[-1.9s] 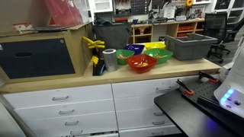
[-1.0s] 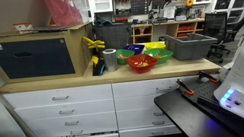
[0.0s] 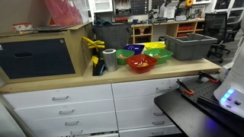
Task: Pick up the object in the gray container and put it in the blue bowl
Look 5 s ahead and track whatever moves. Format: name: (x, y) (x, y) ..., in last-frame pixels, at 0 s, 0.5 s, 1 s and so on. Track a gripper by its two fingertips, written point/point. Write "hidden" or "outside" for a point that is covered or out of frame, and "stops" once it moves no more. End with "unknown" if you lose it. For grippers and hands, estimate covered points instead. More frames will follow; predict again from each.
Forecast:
gripper: (177, 8)/(166, 7) (181, 13)/(170, 12) (190, 18)/(179, 19) (194, 26)/(182, 27) (194, 28)/(182, 30) (194, 30)/(182, 31) (196, 37)/(184, 38) (192, 44)/(181, 44) (189, 49)/(179, 48) (187, 51)/(181, 51) (184, 48)/(183, 48)

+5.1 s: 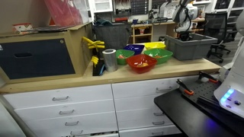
small gray object: hidden hidden (175, 30) (170, 32) (166, 32) (165, 32) (157, 37) (146, 44) (137, 46) (136, 49) (136, 49)
gripper: (184, 47)/(183, 47) (184, 36)/(183, 36) (181, 31)/(181, 31) (172, 32)/(172, 32) (167, 32)/(167, 32) (167, 32)/(167, 32) (159, 37)/(159, 37) (147, 44)/(147, 44) (140, 44)/(140, 44) (137, 47)/(135, 47) (139, 45)/(132, 44)

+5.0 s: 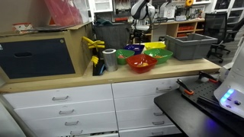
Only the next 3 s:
gripper: (139, 45)/(132, 44) (148, 38)/(138, 39) (156, 31)/(146, 32) (164, 22)/(154, 24) (165, 13)/(156, 15) (165, 10)/(157, 12) (169, 6)/(161, 7)

